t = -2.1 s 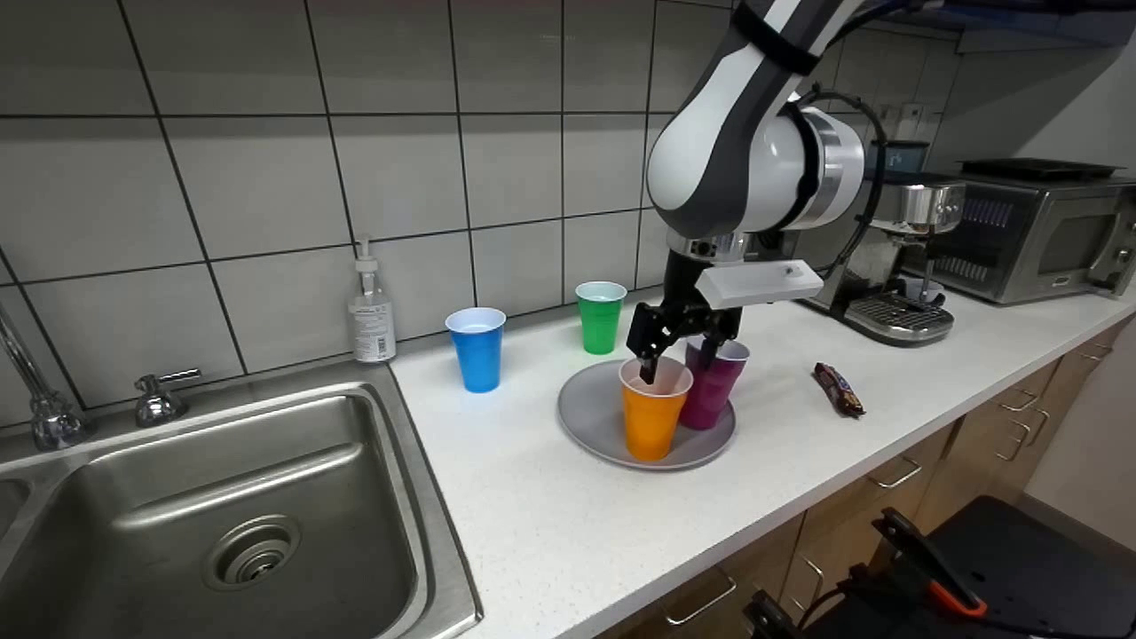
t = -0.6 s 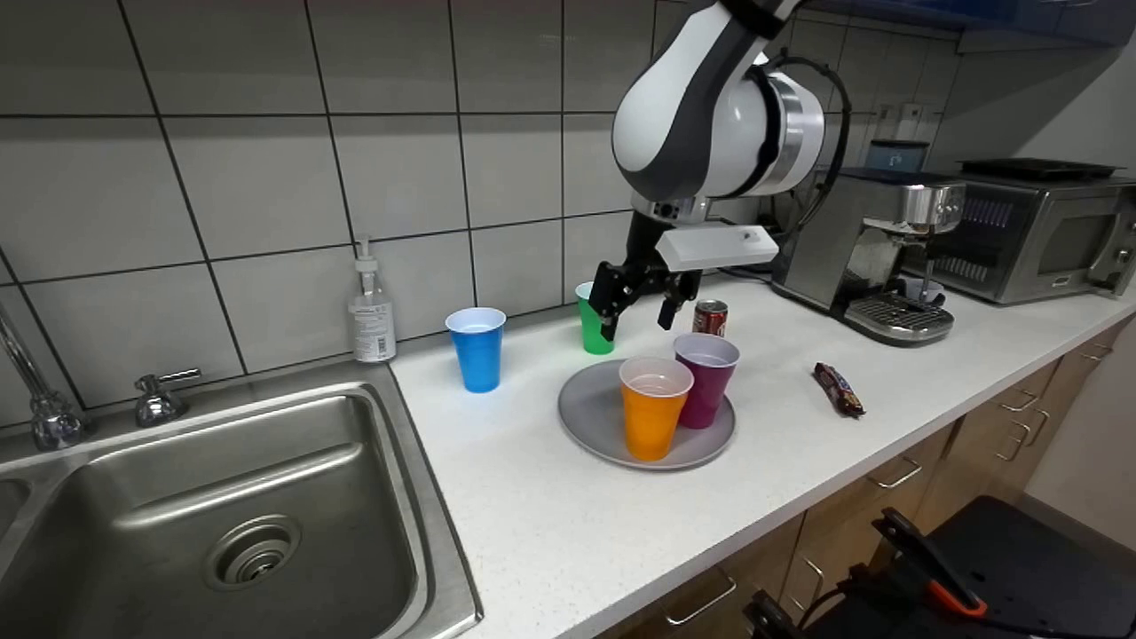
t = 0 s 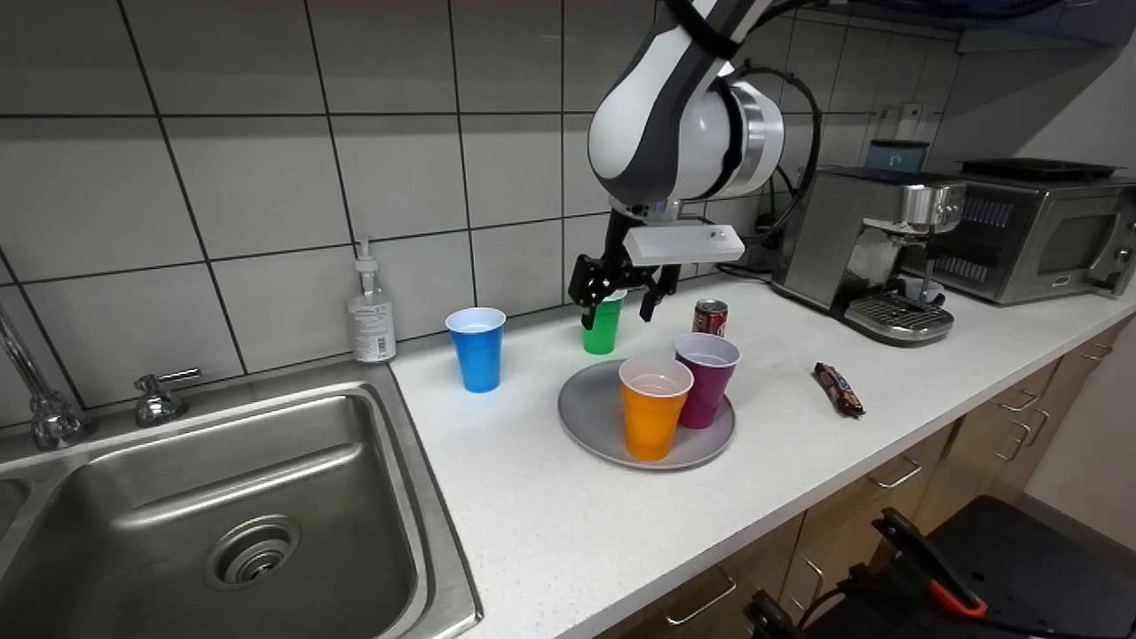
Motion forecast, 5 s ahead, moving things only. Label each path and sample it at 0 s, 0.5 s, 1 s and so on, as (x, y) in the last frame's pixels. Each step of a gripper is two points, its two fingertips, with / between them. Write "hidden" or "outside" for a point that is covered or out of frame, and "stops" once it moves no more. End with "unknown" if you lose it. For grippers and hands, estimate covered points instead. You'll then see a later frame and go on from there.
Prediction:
gripper: (642, 317)/(590, 327) (640, 318)/(588, 327) (642, 318)/(590, 327) (637, 313)/(584, 318) (616, 316)/(563, 319) (579, 315)/(526, 317) (555, 316)/(503, 316) stops

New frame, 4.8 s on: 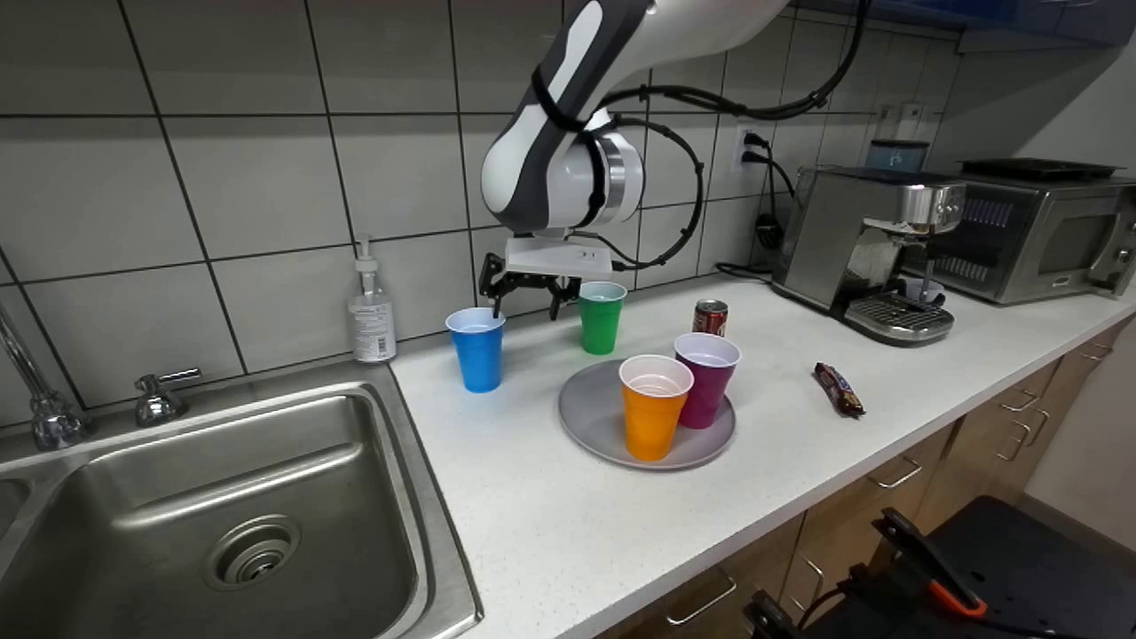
blue plastic cup: (477, 348) (477, 348) (477, 348) (477, 348) (477, 348) (477, 348) (476, 348) (475, 348) (473, 348) (467, 339) (465, 322)
gripper: (550, 316)/(498, 316) (548, 314)/(496, 314) (543, 299)/(490, 298) (532, 295)/(480, 294) (529, 303)/(477, 302) (523, 312)/(471, 312) (522, 322)/(470, 323) (519, 326)/(472, 327) (503, 330)/(486, 331) (492, 330)/(490, 330) (487, 303)/(485, 303)

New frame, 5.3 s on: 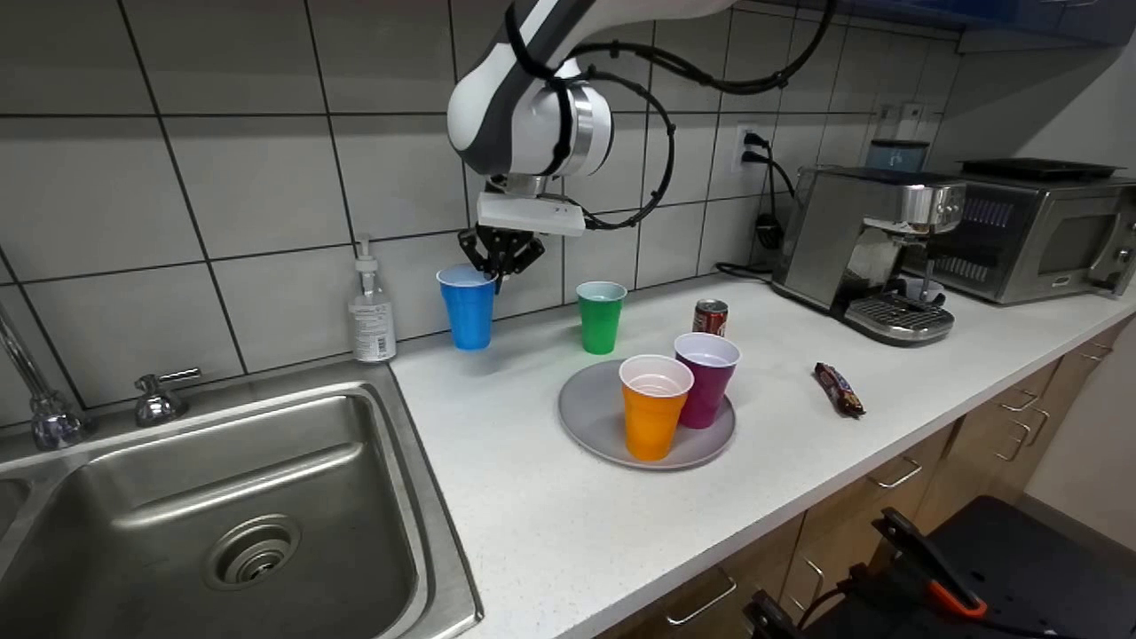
blue plastic cup: (469, 305) (483, 304) (503, 305) (535, 316) (561, 332) (572, 344) (583, 356) (591, 364) stops
gripper: (494, 291)/(492, 291) (506, 289)/(504, 289) (530, 288)/(528, 288) (561, 300)/(558, 301) (589, 315)/(588, 315) (607, 329)/(605, 329) (614, 340)/(612, 340) (615, 343)/(613, 344) (614, 347)/(612, 347) (617, 347)/(604, 348) (628, 329)/(585, 332)

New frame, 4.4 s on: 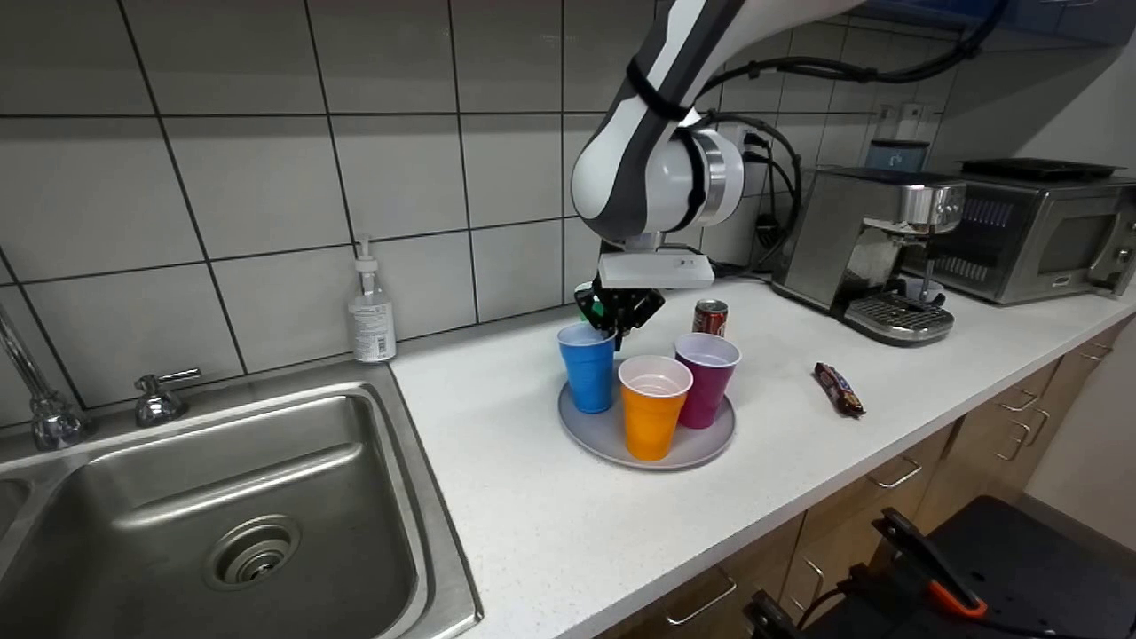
gripper: (614, 348)/(608, 348) (626, 334)/(589, 336) (629, 310)/(575, 313) (627, 290)/(575, 291) (632, 285)/(582, 287) (634, 285)/(588, 289) (618, 285)/(575, 290) (608, 289)/(565, 295) (604, 292)/(563, 297) (603, 277)/(562, 282) (620, 270)/(579, 274)

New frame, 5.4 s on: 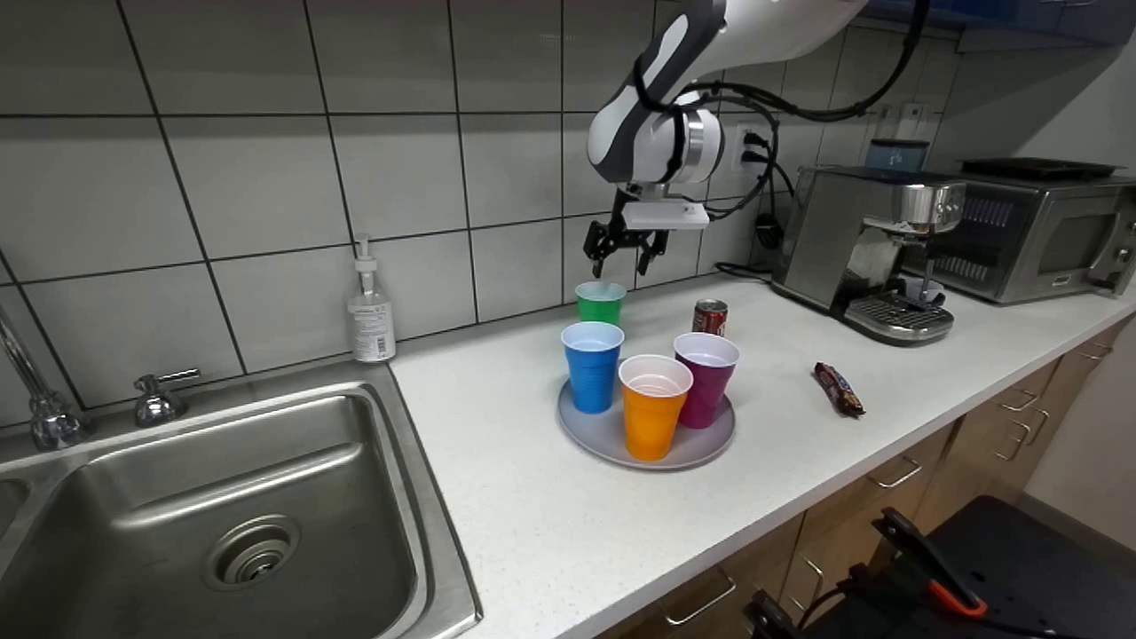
green plastic cup: (600, 316) (600, 316) (600, 316) (600, 316) (602, 316) (601, 311) (601, 298) (608, 293) (616, 289) (632, 295) (645, 310)
gripper: (639, 273)/(599, 277) (646, 294)/(606, 299) (648, 301)/(607, 306) (639, 306)/(613, 309) (626, 309)/(623, 310) (625, 305)/(623, 305) (623, 289)/(621, 290) (624, 277)/(622, 277) (638, 277)/(636, 277) (658, 283)/(656, 283) (671, 298)/(669, 298)

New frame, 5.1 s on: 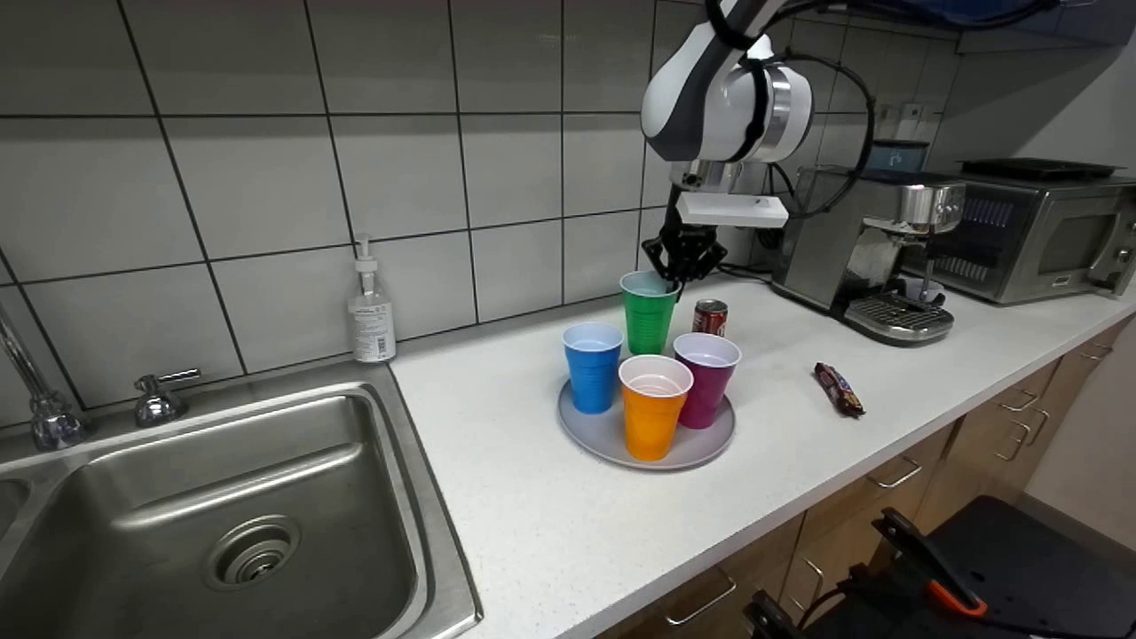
green plastic cup: (648, 314) (652, 323) (653, 332) (653, 339) (653, 343) stops
gripper: (674, 301)/(672, 301) (679, 310)/(676, 310) (680, 320)/(678, 320) (679, 326)/(677, 326) (679, 330)/(677, 330) (678, 332)/(676, 332) (679, 336)/(677, 336) (687, 335)/(669, 337) (700, 325)/(654, 328) (695, 301)/(646, 304) (684, 279)/(635, 282)

